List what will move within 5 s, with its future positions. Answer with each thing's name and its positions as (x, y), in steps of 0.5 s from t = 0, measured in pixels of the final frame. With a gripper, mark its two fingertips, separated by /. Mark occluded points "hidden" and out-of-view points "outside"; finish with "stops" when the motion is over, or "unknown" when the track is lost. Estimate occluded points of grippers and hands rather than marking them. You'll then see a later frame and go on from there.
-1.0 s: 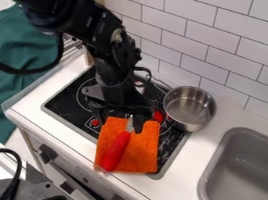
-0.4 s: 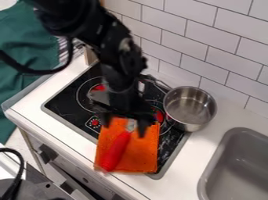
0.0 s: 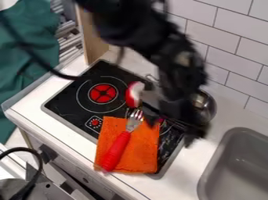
small steel saucepan: (189, 109) (189, 109) (189, 109) (191, 109) (193, 110) (192, 111) (186, 111) (182, 95) (128, 77) (106, 78) (103, 83)
red and white toy sushi: (135, 94) (135, 94) (135, 94) (135, 94) (135, 94) (134, 95) (133, 96) (142, 99) stops
black robot gripper: (151, 127)/(187, 146) (193, 128)/(226, 149) (202, 116)/(234, 132) (202, 121)/(226, 135) (202, 127)/(218, 138) (205, 129)/(215, 136) (204, 126)/(212, 132) (203, 106)/(209, 111) (149, 84)/(156, 87) (127, 82)/(135, 84) (123, 86)/(133, 89)

